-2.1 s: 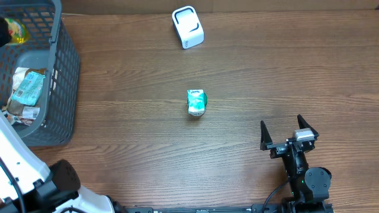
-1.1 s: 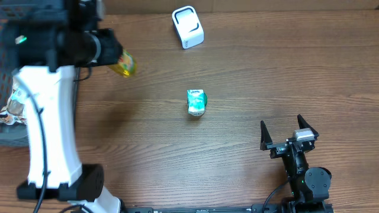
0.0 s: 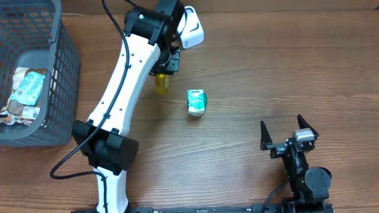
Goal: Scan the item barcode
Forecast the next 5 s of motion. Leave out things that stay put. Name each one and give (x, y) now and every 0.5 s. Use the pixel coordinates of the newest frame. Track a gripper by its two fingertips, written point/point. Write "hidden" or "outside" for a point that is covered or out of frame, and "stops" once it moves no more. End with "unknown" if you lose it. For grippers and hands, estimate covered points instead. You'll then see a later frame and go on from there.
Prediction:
yellow bottle with silver cap: (162, 80) (168, 86) (174, 92) (181, 95) (189, 96) (188, 93) stops
teal and white Kleenex container: (197, 102) (197, 102) (197, 102) (202, 104) (211, 106) stops
robot's left gripper: (156, 69)/(166, 70) (155, 74)/(165, 75) (168, 82)/(177, 82) (179, 85)/(188, 85) (185, 86)/(195, 88) (179, 84)/(190, 86) (177, 84)/(196, 87) (174, 80)/(198, 84) (147, 54)/(176, 55) (70, 45)/(111, 41) (12, 59)/(54, 45)

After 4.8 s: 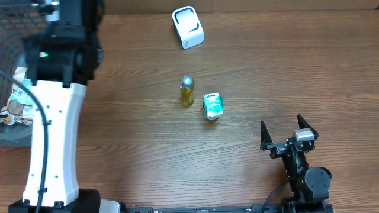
robot's left gripper: (33, 51)/(75, 41) outside/(34, 50) outside/(21, 58) outside/(29, 60) outside/(15, 63) outside/(10, 75) (2, 101)/(34, 87) (14, 105)/(44, 93) (13, 103)/(42, 90) (7, 109)/(32, 91) (10, 102)/(32, 85)

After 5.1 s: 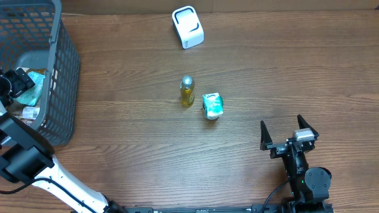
yellow bottle with silver cap: (187, 91) (187, 91) (187, 91) (187, 91) (187, 91) (187, 91) (190, 92) (196, 95) stops
flat teal wipes packet: (28, 88) (29, 88) (21, 76) (16, 49) (65, 40) (136, 65) (167, 92) (178, 106) (177, 108) stops
robot's left gripper: (11, 101)/(32, 85) (23, 101)/(33, 93) (21, 91)/(21, 90) outside (68, 52)/(68, 52) (136, 70)/(136, 70) (167, 103)/(167, 103) (170, 115)/(175, 110) (164, 118)/(186, 111) (165, 118)/(182, 118) (162, 111)/(169, 112)

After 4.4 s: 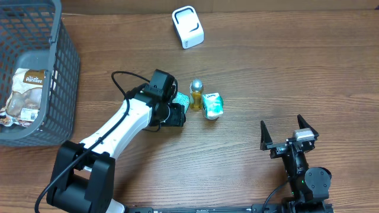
robot's left gripper: (165, 120)/(182, 120) (163, 111)/(170, 112) (161, 116)/(171, 117) (155, 103)/(173, 104) (95, 45)/(128, 48) outside/(35, 36) outside/(6, 80) (10, 114)/(42, 101) (15, 111)/(46, 100) (17, 115)/(47, 104) (26, 116)/(47, 108)

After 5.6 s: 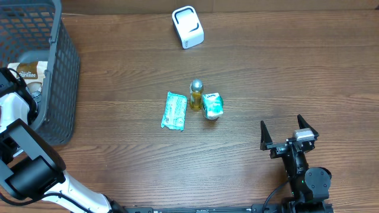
beige and brown snack pouch: (25, 92) (12, 51) (40, 43) (135, 76) (143, 101) (144, 104) stops
robot's left gripper: (35, 112)/(37, 111) outside/(1, 67) (64, 58)/(66, 56) (135, 102)/(138, 101) (140, 119)/(150, 116) (142, 112)/(153, 110) (137, 115)/(147, 113) (134, 122)/(151, 119) (130, 96)/(150, 92) (101, 65)/(133, 57) (98, 67)/(131, 58)

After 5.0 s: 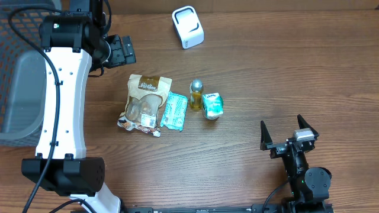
robot's right gripper: (260, 123)/(292, 117) (260, 123)/(292, 117) (260, 123)/(292, 117) (260, 123)/(292, 117) (260, 123)/(292, 117) (260, 123)/(292, 117) (260, 123)/(292, 117) (260, 123)/(292, 117) (259, 125)/(290, 120) (269, 119)/(304, 115) (260, 107)/(293, 105)

